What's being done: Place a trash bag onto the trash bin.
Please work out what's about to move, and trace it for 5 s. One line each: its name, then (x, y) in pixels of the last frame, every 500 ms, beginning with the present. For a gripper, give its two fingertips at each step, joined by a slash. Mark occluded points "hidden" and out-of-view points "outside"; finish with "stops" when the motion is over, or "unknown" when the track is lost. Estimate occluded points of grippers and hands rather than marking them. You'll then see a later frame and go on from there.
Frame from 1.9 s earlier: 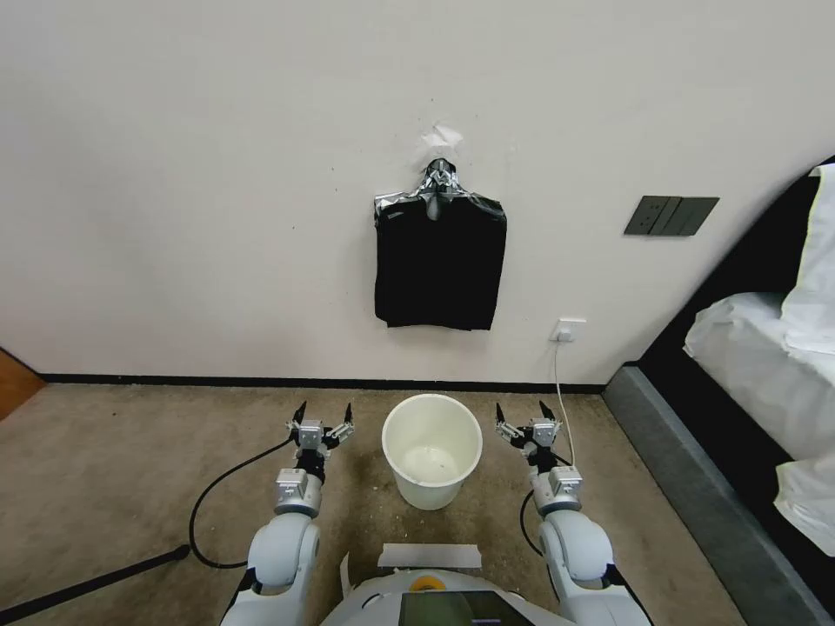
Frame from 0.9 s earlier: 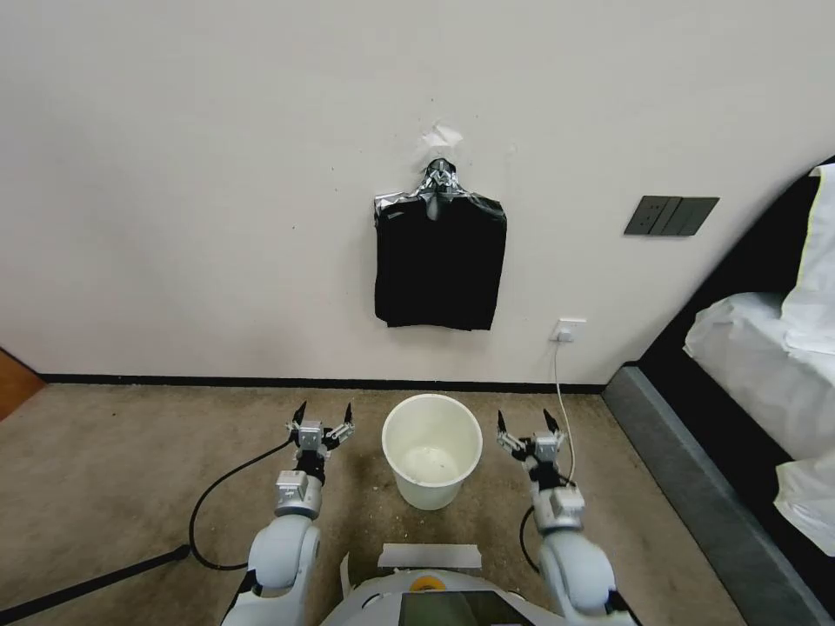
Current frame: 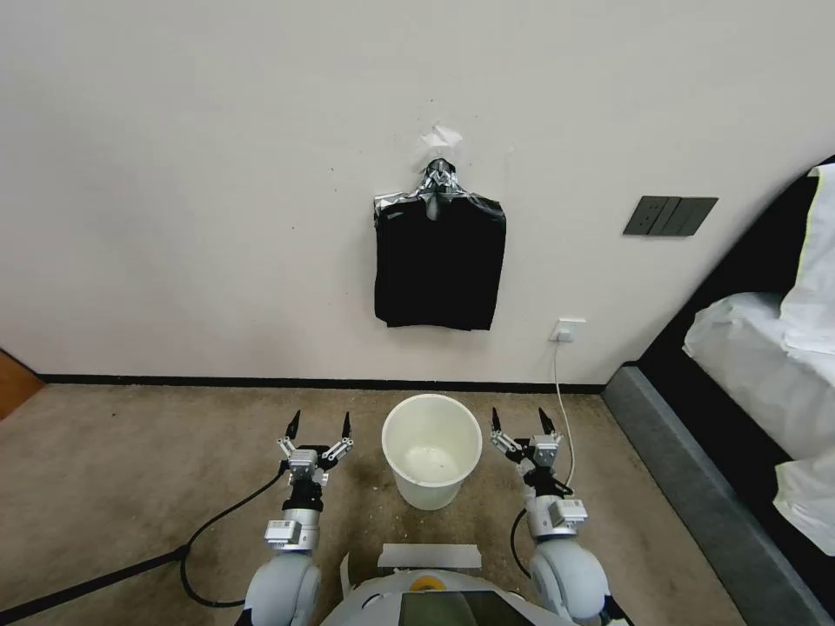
robot's left gripper: (301, 413)/(348, 414) (292, 422)/(340, 422) (282, 421)/(332, 421) (276, 420)/(326, 419) stops
robot's right gripper: (538, 409)/(493, 409) (503, 350)/(465, 353) (467, 267)/(439, 256) (448, 233)/(433, 207) (442, 222)/(429, 192) (444, 204)/(433, 173) (441, 210)/(429, 180) (439, 205)/(427, 174) (436, 198)/(429, 179) (434, 191)/(434, 190) (426, 201)/(426, 201)

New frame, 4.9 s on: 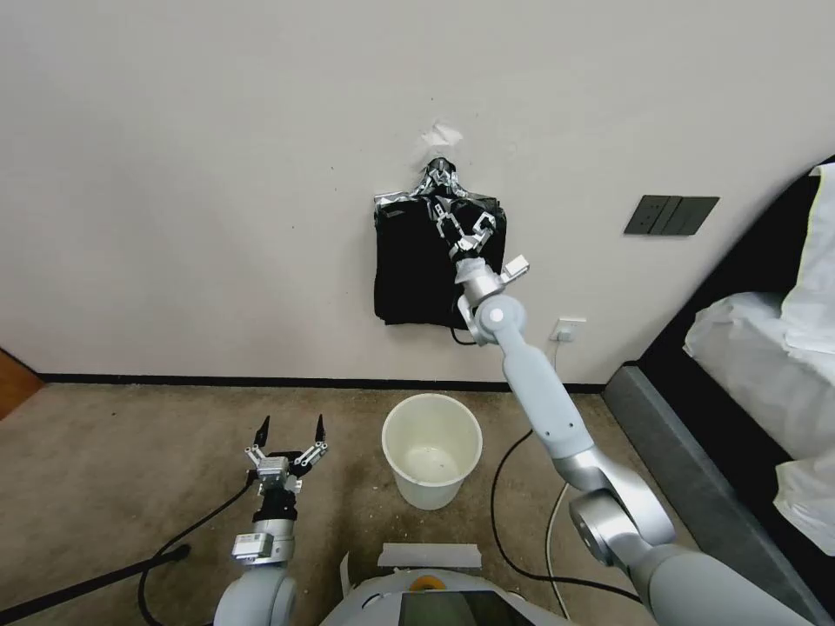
robot's left gripper: (271, 419)/(322, 417) (277, 418)/(327, 417) (284, 415)/(333, 414) (296, 404)/(346, 404) (316, 334)/(371, 354) (358, 274)/(407, 304) (395, 275)/(437, 309) (379, 267)/(419, 300) (363, 255)/(402, 282) (375, 268)/(391, 277) (387, 277)/(387, 277)
robot's right gripper: (430, 194)/(430, 194) (416, 247)/(416, 247) (409, 304)/(409, 304) (411, 332)/(411, 332) (403, 355)/(403, 355) (405, 363)/(404, 363) (406, 360)/(406, 360) (405, 359)/(404, 359) (403, 356)/(402, 356) (400, 354)/(400, 354) (404, 346)/(404, 346)

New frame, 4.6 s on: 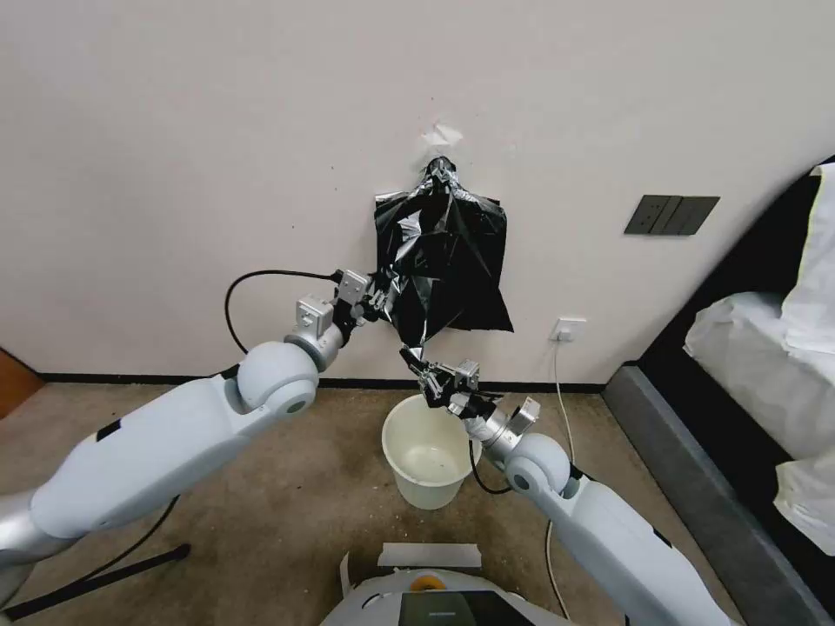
black plastic trash bag: (441, 261) (444, 262) (440, 262) (436, 261) (435, 259) (434, 260) (434, 260) (429, 273) (426, 320) (429, 356) (435, 386)
robot's left gripper: (381, 275)/(391, 280) (387, 274)/(387, 274) (383, 260)/(383, 261) (387, 263)/(388, 263) (392, 264)/(392, 264) (395, 265)/(395, 265) (392, 265)/(392, 266) (382, 287)/(382, 287) (376, 305)/(376, 305) (386, 322)/(386, 322) (403, 357)/(403, 357)
robot's right gripper: (401, 352)/(401, 352) (407, 341)/(407, 341) (471, 320)/(449, 330) (501, 286)/(454, 316) (474, 268)/(434, 304) (473, 274)/(455, 291) (469, 284)/(469, 284) (449, 306)/(449, 307) (448, 325)/(448, 326) (455, 354)/(455, 354) (478, 376)/(477, 376)

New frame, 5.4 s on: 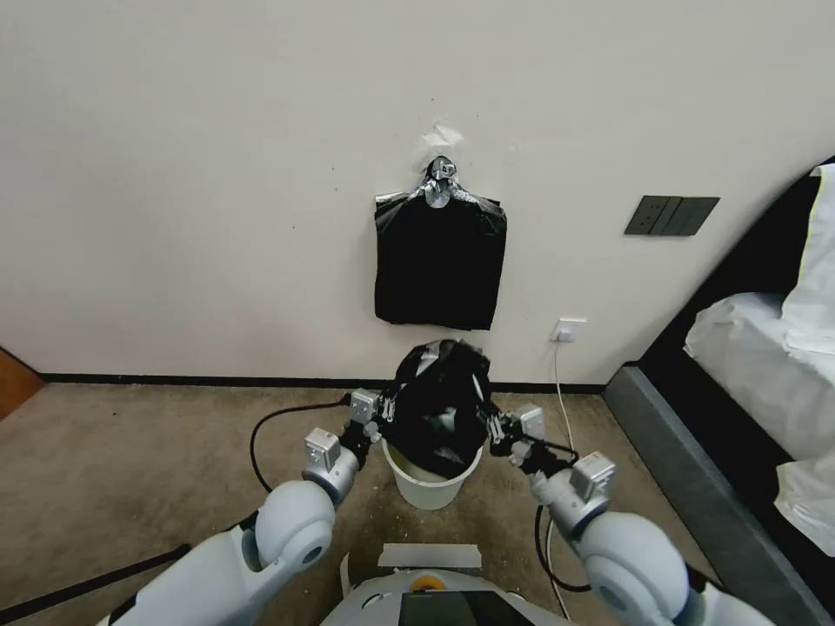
black plastic trash bag: (440, 406) (435, 423) (432, 433) (431, 441) (431, 449) (431, 455) stops
robot's left gripper: (399, 384)/(399, 384) (394, 411)/(394, 411) (382, 443)/(382, 443) (374, 465)/(375, 465) (376, 476)/(376, 476) (373, 451)/(374, 451) (366, 462)/(378, 464) (340, 458)/(375, 466) (321, 449)/(368, 457) (283, 432)/(334, 432) (290, 435)/(342, 441)
robot's right gripper: (475, 399)/(475, 399) (477, 429)/(476, 429) (484, 443)/(484, 443) (484, 462)/(484, 462) (483, 471)/(482, 471) (480, 467)/(480, 467) (490, 478)/(478, 478) (509, 485)/(473, 487) (506, 458)/(462, 468) (482, 391)/(446, 415) (462, 370)/(439, 391)

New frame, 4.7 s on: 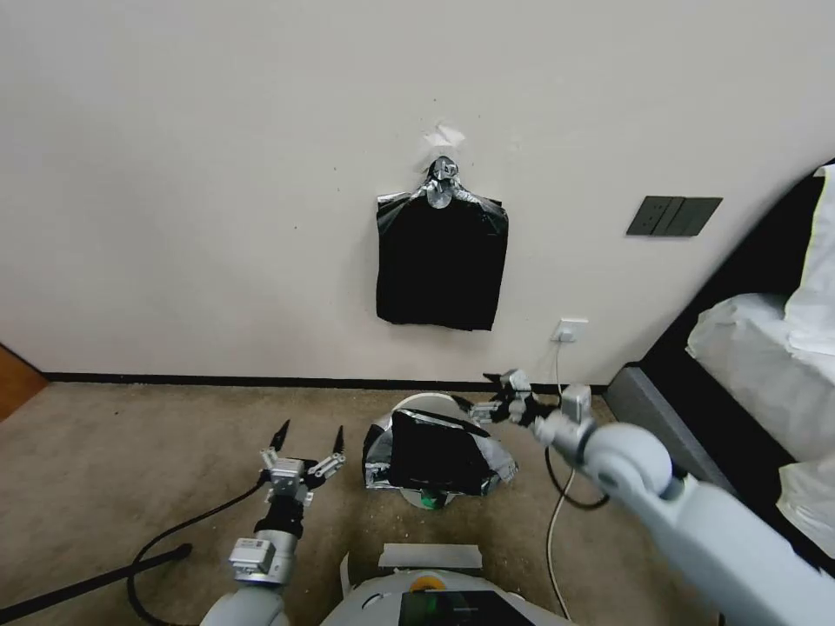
black plastic trash bag: (436, 455) (436, 455) (436, 455) (434, 454) (428, 448) (422, 440) (420, 430) (419, 432) (411, 447) stops
white plastic trash bin: (432, 450) (432, 450) (432, 450) (432, 448) (430, 438) (430, 429) (434, 422) (437, 424) (432, 442) (432, 450) (433, 451)
robot's left gripper: (293, 424)/(344, 430) (285, 438)/(338, 444) (280, 440)/(335, 444) (281, 439)/(336, 442) (286, 438)/(341, 441) (291, 428)/(345, 433) (291, 425)/(344, 429) (293, 422)/(346, 426) (294, 424)/(347, 428) (300, 427)/(352, 432) (306, 431)/(358, 436)
robot's right gripper: (482, 373)/(452, 394) (456, 376)/(436, 397) (445, 391)/(431, 411) (438, 400)/(433, 408) (437, 406)/(436, 408) (456, 395)/(455, 395) (478, 401)/(477, 401) (484, 422)/(483, 422) (472, 434)/(470, 433) (487, 431)/(466, 426) (461, 403)/(422, 417)

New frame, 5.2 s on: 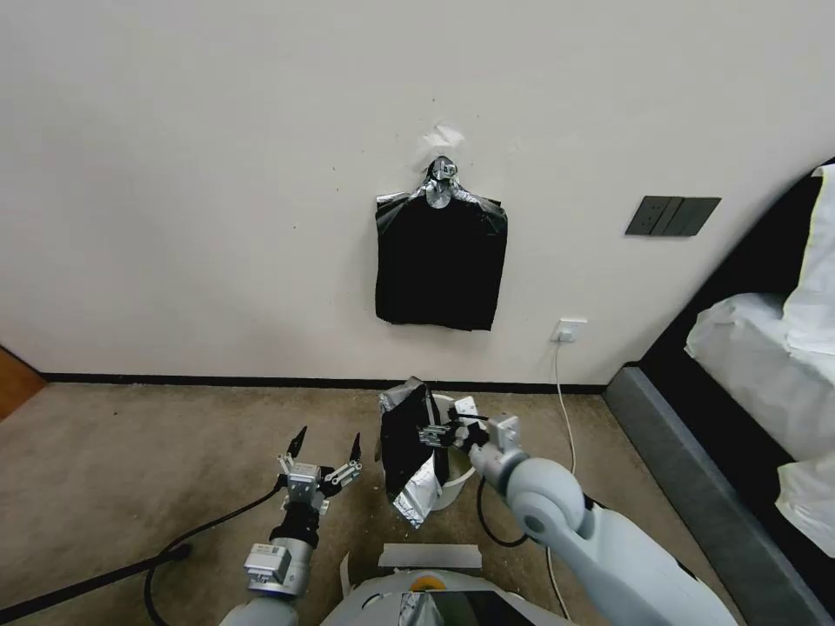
black plastic trash bag: (412, 451) (412, 451) (413, 451) (414, 450) (415, 450) (415, 449) (416, 439) (417, 421) (426, 399) (428, 384) (421, 382)
white plastic trash bin: (433, 451) (433, 451) (433, 451) (433, 451) (433, 451) (433, 451) (434, 447) (437, 439) (441, 429) (435, 414) (425, 408)
robot's left gripper: (307, 430)/(359, 436) (320, 425)/(369, 433) (344, 424)/(387, 429) (365, 424)/(404, 427) (376, 425)/(407, 426) (387, 434)/(401, 433) (391, 435)/(392, 435) (392, 427)/(393, 427) (396, 406)/(397, 407) (384, 379)/(385, 379) (376, 383)/(377, 383)
robot's right gripper: (449, 404)/(412, 418) (437, 407)/(419, 415) (423, 399)/(423, 399) (430, 402)/(430, 402) (433, 402)/(433, 402) (434, 401)/(434, 401) (435, 403)/(434, 403) (441, 382)/(441, 382) (464, 352)/(464, 352) (485, 373)/(485, 373) (472, 386)/(469, 388)

